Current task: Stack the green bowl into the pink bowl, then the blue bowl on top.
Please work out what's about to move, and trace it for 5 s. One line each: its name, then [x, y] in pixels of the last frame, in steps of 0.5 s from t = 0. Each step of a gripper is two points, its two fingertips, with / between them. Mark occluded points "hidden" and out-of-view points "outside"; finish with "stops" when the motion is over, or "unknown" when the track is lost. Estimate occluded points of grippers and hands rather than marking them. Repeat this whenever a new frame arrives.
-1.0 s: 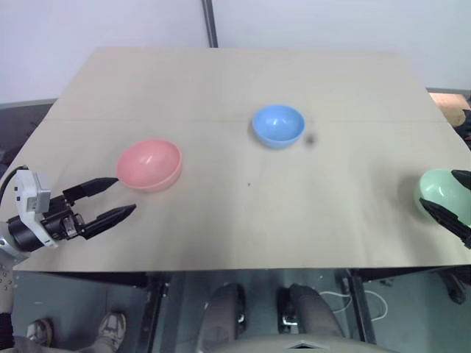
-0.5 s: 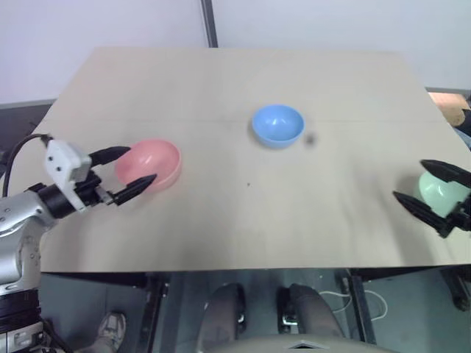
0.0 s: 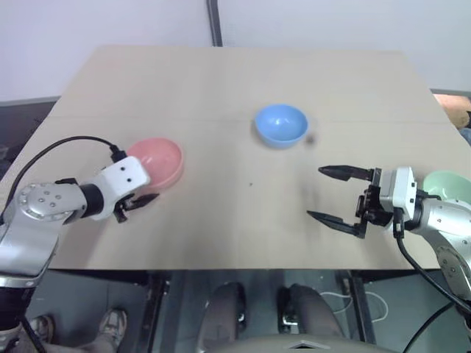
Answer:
pink bowl: [149, 165] [195, 153] [258, 173] [252, 175] stops
green bowl: [449, 196] [449, 196] [449, 196] [450, 196] [455, 197] [319, 137] [254, 160] [250, 171] stops
blue bowl: [280, 126] [280, 126] [280, 126] [280, 126] [280, 126] [280, 126] [280, 126] [278, 126] [274, 124] [284, 123] [263, 140]
left gripper: [143, 169]/[160, 194] [200, 173]/[205, 181] [252, 174]/[251, 196] [251, 136]/[256, 177] [263, 133]/[263, 178] [204, 142]/[218, 171] [182, 142]/[199, 167] [182, 139]/[201, 164] [173, 142]/[195, 166] stops
right gripper: [318, 169]/[306, 211] [336, 172]/[320, 210] [369, 170]/[342, 201] [421, 175]/[387, 189] [431, 188]/[424, 193] [305, 157]/[291, 165] [252, 161]/[247, 188] [292, 102]/[282, 128] [288, 126]/[284, 145] [287, 147]/[283, 152] [276, 159]/[273, 173]

